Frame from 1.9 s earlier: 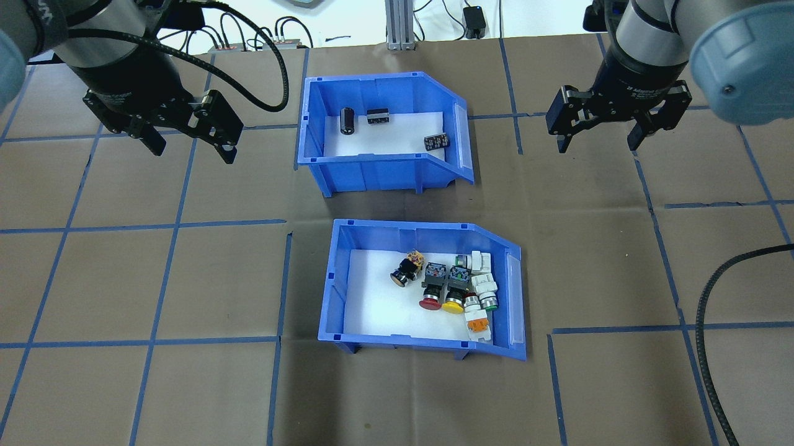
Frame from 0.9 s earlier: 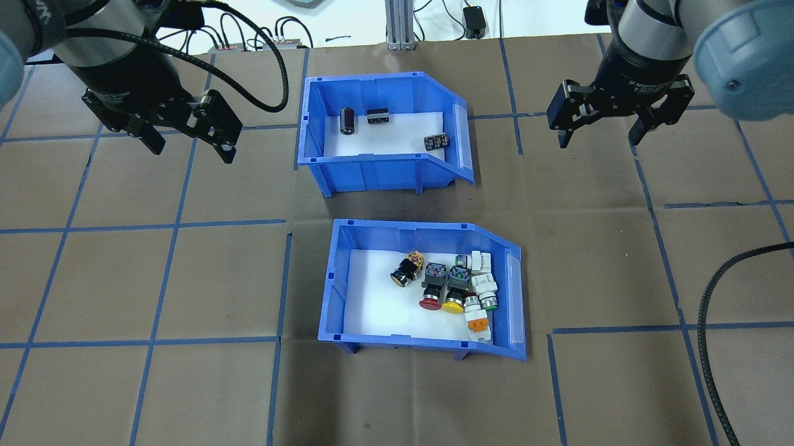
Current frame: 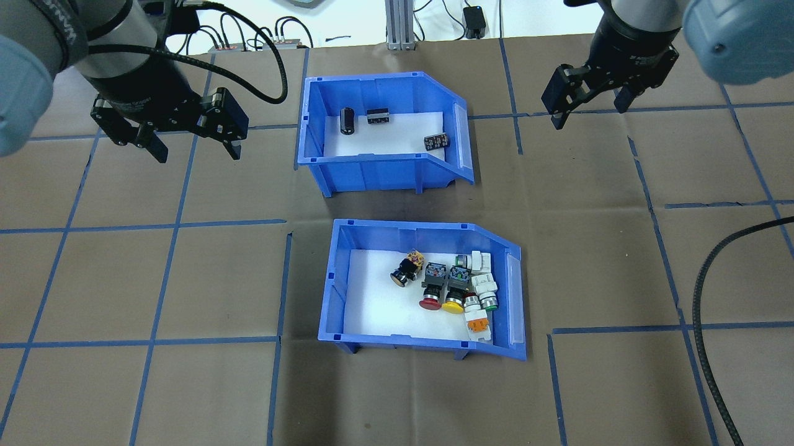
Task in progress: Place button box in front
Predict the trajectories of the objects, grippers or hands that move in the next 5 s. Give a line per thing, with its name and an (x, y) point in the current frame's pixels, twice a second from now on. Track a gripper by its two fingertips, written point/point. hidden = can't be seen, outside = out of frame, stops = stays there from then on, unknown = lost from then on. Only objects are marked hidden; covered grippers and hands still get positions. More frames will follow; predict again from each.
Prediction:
blue bin with push buttons: (422, 287) (422, 287) (422, 287) (422, 287) (422, 287) (422, 287) (422, 287) (421, 286) (410, 268) (372, 228) (347, 164)
blue bin with black capacitors: (385, 133) (385, 133) (385, 133) (385, 133) (385, 133) (385, 133) (385, 133) (386, 130) (418, 100) (503, 62) (575, 79)
robot's left gripper: (168, 158)/(236, 155) (197, 222)/(254, 187) (255, 303)/(287, 247) (326, 364)/(339, 303) (359, 385)/(364, 322) (379, 376)/(381, 317) (398, 372)/(399, 320) (414, 346)/(414, 345) (415, 328)/(415, 328) (358, 287)/(358, 287) (309, 223)/(309, 223)
robot's right gripper: (557, 124)/(616, 109) (533, 104)/(574, 75) (464, 122)/(488, 84) (394, 156)/(410, 116) (355, 174)/(367, 135) (358, 191)/(365, 153) (365, 175)/(366, 169) (373, 164)/(373, 163) (400, 131)/(400, 131) (488, 93)/(488, 92) (574, 93)/(574, 93)

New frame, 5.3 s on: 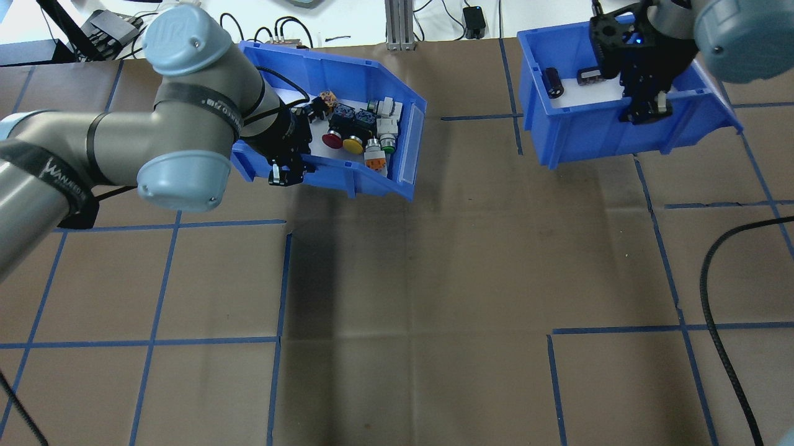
blue bin with push buttons: (330, 120) (361, 80) (387, 86) (407, 101) stops
blue bin with black capacitors: (624, 90) (647, 132) (647, 162) (643, 189) (611, 205) (572, 221) (520, 243) (476, 255) (448, 257) stops
robot's left gripper: (312, 168)/(312, 168) (349, 117)/(349, 117) (399, 117)/(399, 110) (406, 136)/(406, 103) (388, 133)/(394, 96) (288, 127)/(320, 85) (175, 115)/(238, 88) (132, 103)/(208, 97) (148, 129)/(217, 135) (170, 145)/(236, 149) (175, 149)/(239, 152)
robot's right gripper: (624, 121)/(624, 120) (656, 168)/(656, 167) (661, 203)/(661, 202) (654, 233)/(654, 232) (637, 249)/(637, 248) (571, 270)/(571, 269) (509, 295)/(509, 294) (464, 307)/(464, 307) (431, 311)/(431, 310) (430, 316)/(430, 303) (431, 334)/(431, 280)

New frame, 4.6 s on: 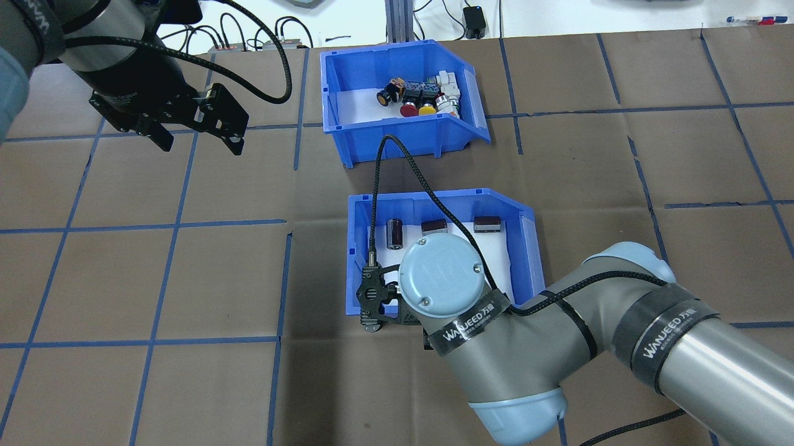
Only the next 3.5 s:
robot's right gripper: (431, 325)/(430, 293) (432, 331)/(432, 277) (444, 303)/(449, 247) (498, 247)/(523, 197) (548, 193)/(600, 165) (542, 158)/(605, 155) (547, 138)/(609, 138) (558, 134)/(621, 134)

